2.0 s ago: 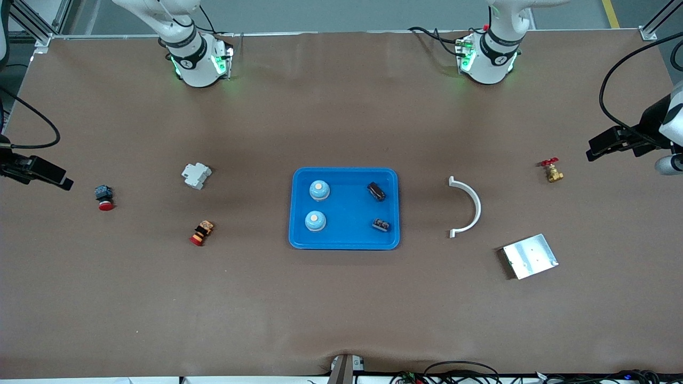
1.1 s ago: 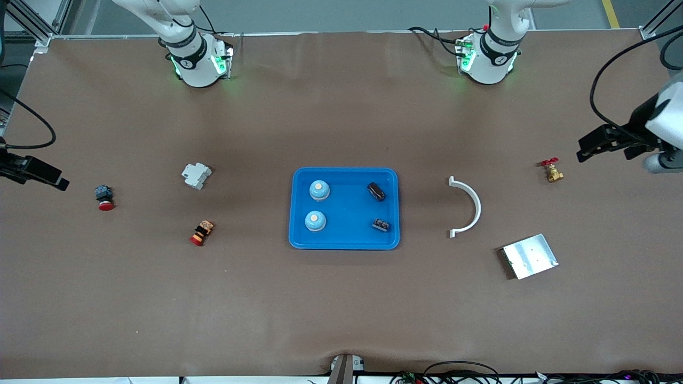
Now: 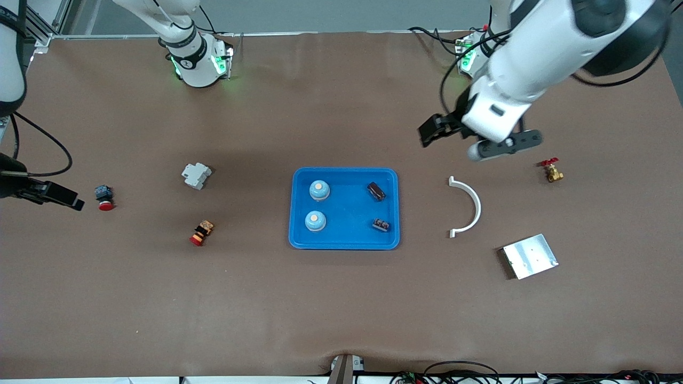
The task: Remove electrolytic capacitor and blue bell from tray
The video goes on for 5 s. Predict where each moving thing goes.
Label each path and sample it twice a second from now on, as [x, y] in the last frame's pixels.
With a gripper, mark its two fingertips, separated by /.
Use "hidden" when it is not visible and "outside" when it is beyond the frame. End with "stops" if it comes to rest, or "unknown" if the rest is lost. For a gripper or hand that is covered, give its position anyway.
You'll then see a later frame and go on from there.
robot's left gripper: [427, 143]/[464, 135] [378, 167]/[409, 153] [357, 184]/[384, 167] [360, 193]/[385, 177] [366, 198]/[390, 183] [363, 209]/[382, 189] [364, 208]/[381, 187] [366, 206]/[380, 188] [369, 202]/[375, 194] [372, 202]/[378, 194] [398, 201]/[406, 194]
robot's right gripper: [45, 200]/[80, 206] [92, 216]/[125, 219] [152, 217]/[182, 223] [201, 216]/[231, 222] [236, 219]/[264, 226] [259, 215]/[286, 224] [269, 210]/[294, 221] [293, 193]/[319, 203] [302, 187]/[327, 198] [307, 185]/[331, 195] [308, 185]/[332, 195]

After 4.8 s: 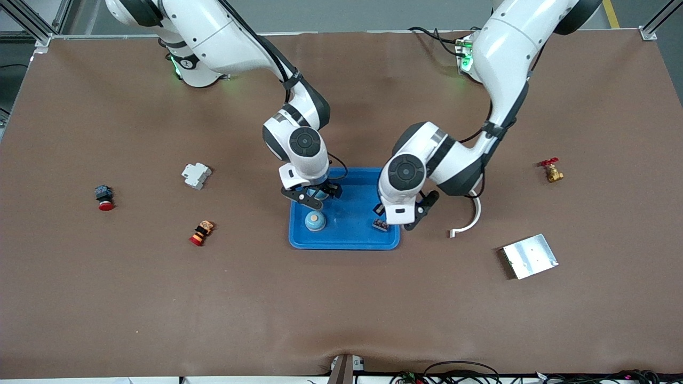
blue bell: [319, 190] [319, 192] [318, 193] [301, 204] [239, 217] [163, 209] [118, 200] [89, 202] [62, 203] stops
robot's left gripper: [385, 203]/[392, 195] [420, 197]/[430, 191] [449, 195]/[459, 191] [479, 201]/[490, 200] [487, 212]/[497, 212] [487, 215]/[497, 215] [490, 215]/[500, 215] [487, 214]/[503, 215] [485, 212]/[513, 215] [481, 208]/[511, 212] [466, 209]/[497, 205]
robot's right gripper: [308, 185]/[332, 195] [311, 184]/[334, 194] [316, 187]/[333, 194] [302, 195]/[320, 202] [231, 210]/[253, 214] [156, 202]/[179, 201] [86, 204]/[109, 197] [42, 199]/[64, 189] [52, 207]/[72, 196] [57, 201]/[75, 192] [57, 204]/[75, 194]

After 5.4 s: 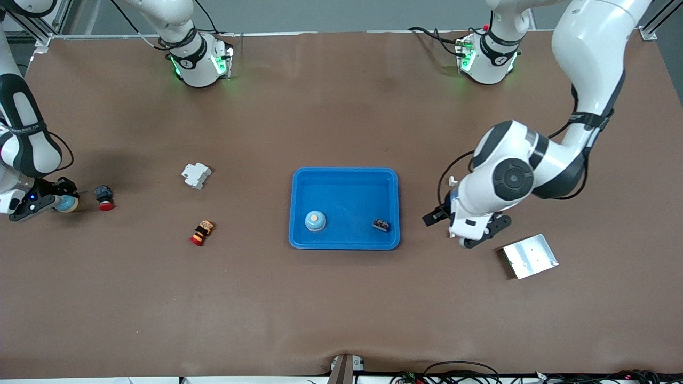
robot's left gripper: [430, 219]/[457, 203] [394, 226]/[414, 202] [379, 239]/[391, 212] [374, 240]/[385, 214] [374, 238]/[385, 213] [375, 237]/[385, 214] [377, 232]/[381, 223] [381, 240]/[385, 231] [402, 228]/[409, 221] [436, 213]/[447, 211] [449, 205]/[459, 205]
robot's right gripper: [57, 205]/[76, 195] [51, 209]/[75, 193] [40, 229]/[70, 216] [67, 241]/[100, 239] [115, 250]/[148, 252] [196, 234]/[226, 244] [253, 222]/[280, 234] [280, 216]/[306, 228] [293, 215]/[317, 228] [297, 216]/[320, 229] [305, 214]/[327, 228]

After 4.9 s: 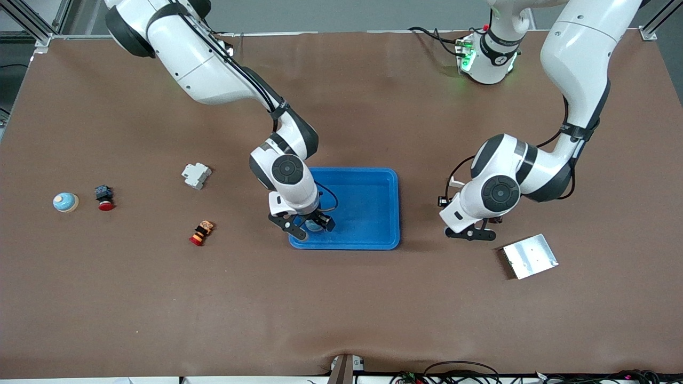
blue bell: [315, 221] [315, 221] [311, 224] [289, 234] [249, 242] [200, 246] [158, 250] [140, 249] [133, 245] [127, 241] [132, 246]
robot's left gripper: [450, 205]/[461, 206] [445, 205]/[455, 206] [445, 211]/[455, 212] [444, 213]/[454, 214] [445, 214]/[455, 215] [439, 214]/[463, 216] [449, 219]/[479, 220] [492, 207]/[525, 208] [561, 182]/[594, 186] [575, 168]/[612, 170] [590, 158]/[633, 158]
robot's right gripper: [304, 214]/[326, 228] [307, 217]/[326, 229] [304, 218]/[320, 228] [285, 229]/[303, 239] [237, 238]/[257, 246] [193, 242]/[213, 245] [138, 253]/[158, 252] [134, 249]/[152, 247] [114, 243]/[132, 240] [121, 242]/[138, 239] [127, 249]/[144, 246]

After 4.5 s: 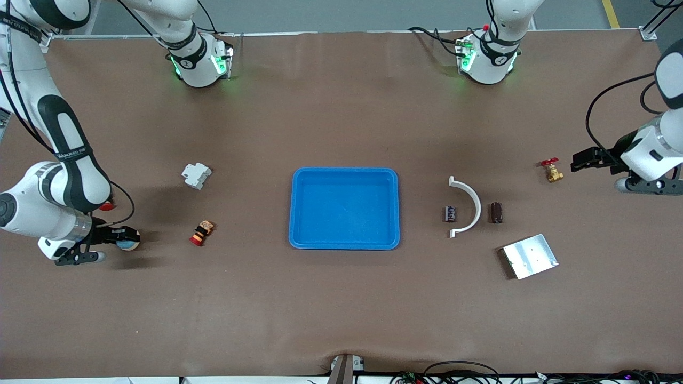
blue bell: [127, 241] [131, 245] [136, 250] stops
robot's left gripper: [574, 169]/[611, 171] [588, 160]/[631, 159] [615, 145]/[666, 143] [611, 137]/[662, 137] [590, 147]/[637, 150] [599, 151]/[647, 154] [605, 166]/[651, 169] [598, 167]/[646, 171] [599, 168]/[648, 172] [597, 168]/[646, 172] [595, 170]/[643, 170]
robot's right gripper: [120, 241]/[137, 239] [126, 248]/[143, 246] [128, 251]/[145, 248] [129, 252]/[149, 248] [126, 251]/[151, 247] [93, 251]/[122, 245] [55, 251]/[93, 246] [62, 244]/[98, 243] [73, 234]/[110, 234] [54, 211]/[96, 211] [33, 182]/[75, 185]

